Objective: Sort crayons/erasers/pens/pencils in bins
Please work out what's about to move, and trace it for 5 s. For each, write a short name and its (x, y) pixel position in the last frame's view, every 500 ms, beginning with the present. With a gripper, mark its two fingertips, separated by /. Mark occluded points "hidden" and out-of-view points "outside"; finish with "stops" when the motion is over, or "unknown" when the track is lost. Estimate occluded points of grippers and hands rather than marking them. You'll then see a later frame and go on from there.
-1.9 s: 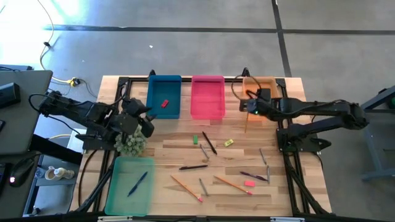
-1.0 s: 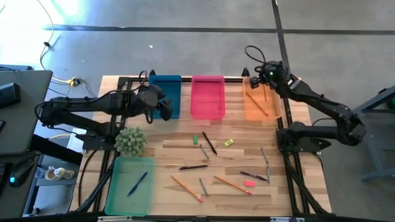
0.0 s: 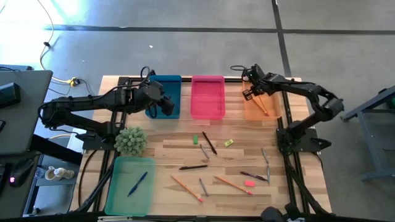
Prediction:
robot's left gripper: (166, 92)/(171, 96) (167, 95)/(172, 99) (169, 102)/(175, 107) (178, 114)/(181, 121) (179, 132)/(179, 139) (178, 138)/(179, 146) (182, 139)/(183, 147) (181, 150)/(184, 158) (182, 159)/(183, 167) (183, 163)/(184, 171) (184, 165)/(184, 169)
robot's right gripper: (255, 90)/(255, 90) (253, 92)/(256, 90) (246, 89)/(250, 89) (237, 98)/(241, 97) (232, 111)/(235, 110) (231, 117)/(234, 116) (235, 121)/(239, 119) (237, 121)/(241, 119) stops

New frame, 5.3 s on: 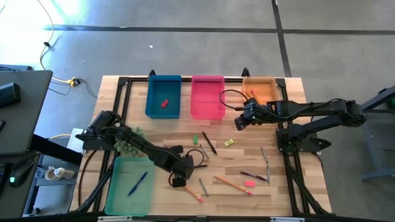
black pen: (193, 167) (192, 167) (189, 166) (184, 172) (183, 176) stops
robot's left gripper: (183, 167)/(183, 168) (182, 168)/(182, 168) (179, 166)/(179, 167) (172, 165)/(172, 165) (175, 164)/(176, 166) (176, 167)/(179, 174) (181, 173)/(183, 180) (181, 174)/(183, 180) (180, 173)/(182, 178) stops

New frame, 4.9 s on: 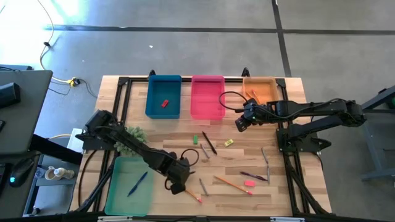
black pen: (181, 176) (178, 170) (162, 166) (141, 169) (131, 176) (131, 177) stops
robot's left gripper: (180, 176)/(181, 176) (180, 173)/(180, 173) (157, 163)/(158, 164) (138, 171)/(138, 172) (129, 177)/(129, 177) (128, 178)/(129, 179) (126, 177)/(131, 181) (132, 172)/(137, 176) (147, 153)/(150, 158) (159, 139)/(163, 145) (163, 127)/(168, 132)
robot's right gripper: (239, 119)/(243, 117) (240, 119)/(243, 117) (240, 119)/(244, 117) (240, 119)/(243, 117) (240, 119)/(243, 118) (239, 123)/(243, 122) (236, 130)/(239, 128) (230, 129)/(233, 127) (229, 123)/(231, 119) (230, 124)/(231, 120) (228, 128)/(228, 123)

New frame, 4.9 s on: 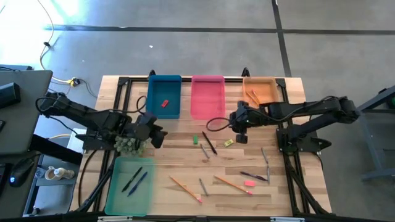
robot's left gripper: (163, 129)/(167, 133) (163, 124)/(168, 127) (163, 123)/(168, 127) (163, 124)/(168, 128) (163, 124)/(168, 128) (164, 127)/(168, 131) (163, 135)/(167, 139) (162, 137)/(167, 142) (162, 138)/(167, 142) (167, 133)/(173, 135) (181, 134)/(187, 137)
robot's right gripper: (229, 127)/(229, 122) (228, 135)/(227, 130) (229, 144)/(227, 140) (230, 145)/(228, 141) (230, 145)/(229, 141) (231, 146)/(230, 143) (230, 146)/(229, 143) (229, 150)/(229, 148) (222, 154)/(222, 151) (206, 146)/(206, 144) (198, 139)/(198, 136)

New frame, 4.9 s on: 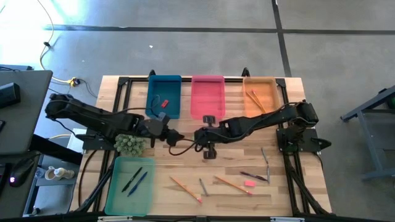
yellow eraser: hidden hidden hidden hidden hidden (184, 120) (169, 102) hidden (164, 112) stops
robot's left gripper: (179, 134)/(184, 137) (189, 133)/(194, 135) (191, 132)/(194, 134) (192, 133)/(193, 133) (192, 133)/(192, 133) (182, 121)/(182, 121) (167, 103)/(168, 103) (163, 100)/(164, 100) (162, 101)/(167, 102) (163, 97)/(167, 100) (163, 104)/(166, 108)
robot's right gripper: (199, 140)/(199, 137) (194, 137)/(194, 134) (194, 136)/(194, 133) (194, 135)/(194, 132) (194, 136)/(195, 130) (199, 128)/(202, 120) (203, 112)/(207, 105) (208, 99)/(211, 92) (212, 93)/(216, 86) (212, 98)/(216, 93) (213, 111)/(218, 107)

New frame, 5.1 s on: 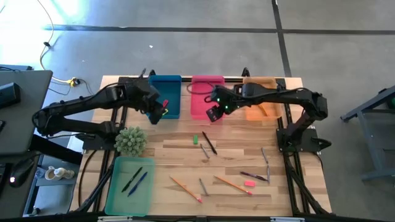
orange pencil: (233, 185) (233, 185) (233, 185) (233, 185) (233, 185) (233, 185) (233, 185) (233, 185) (233, 186) (231, 190) (224, 185)
robot's left gripper: (163, 107)/(166, 111) (165, 118)/(166, 124) (160, 123)/(161, 129) (160, 123)/(161, 129) (160, 123)/(161, 129) (160, 123)/(161, 128) stops
robot's right gripper: (214, 114)/(220, 111) (218, 141)/(223, 135) (227, 167)/(231, 160) (238, 185)/(241, 177) (252, 198)/(253, 190) (252, 197)/(253, 189) (249, 197)/(250, 189) (250, 194)/(251, 190) (252, 194)/(252, 193) (249, 201)/(249, 201) (236, 200)/(236, 199)

